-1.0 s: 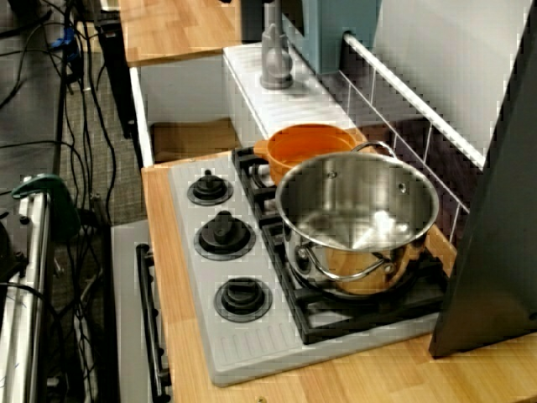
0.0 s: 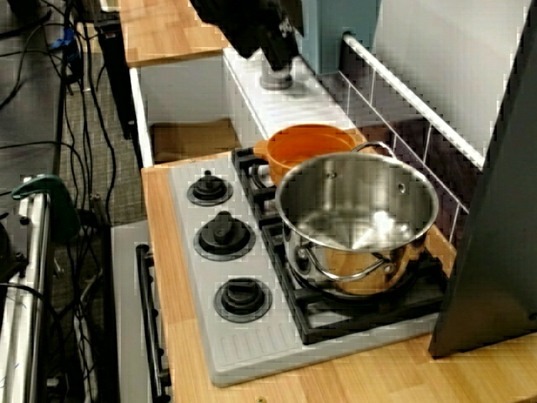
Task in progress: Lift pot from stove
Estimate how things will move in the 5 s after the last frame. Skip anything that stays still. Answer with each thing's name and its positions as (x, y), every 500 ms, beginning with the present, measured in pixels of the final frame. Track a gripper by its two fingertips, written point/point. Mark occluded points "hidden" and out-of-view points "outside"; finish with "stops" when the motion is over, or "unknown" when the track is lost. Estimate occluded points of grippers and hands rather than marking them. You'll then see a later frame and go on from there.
orange plastic pot: (310, 157) (310, 157) (310, 157) (310, 160) (301, 160) (290, 158) (288, 135) (292, 100) (293, 75) (293, 41) (293, 17)
black robot gripper: (279, 71)/(272, 55) (294, 121)/(285, 104) (311, 147)/(301, 129) (306, 151)/(301, 144) (279, 153)/(276, 148) (267, 146)/(263, 140) (263, 121)/(259, 115) (265, 88)/(261, 82) (265, 65)/(262, 59) (263, 32)/(260, 27) (263, 10)/(259, 4)

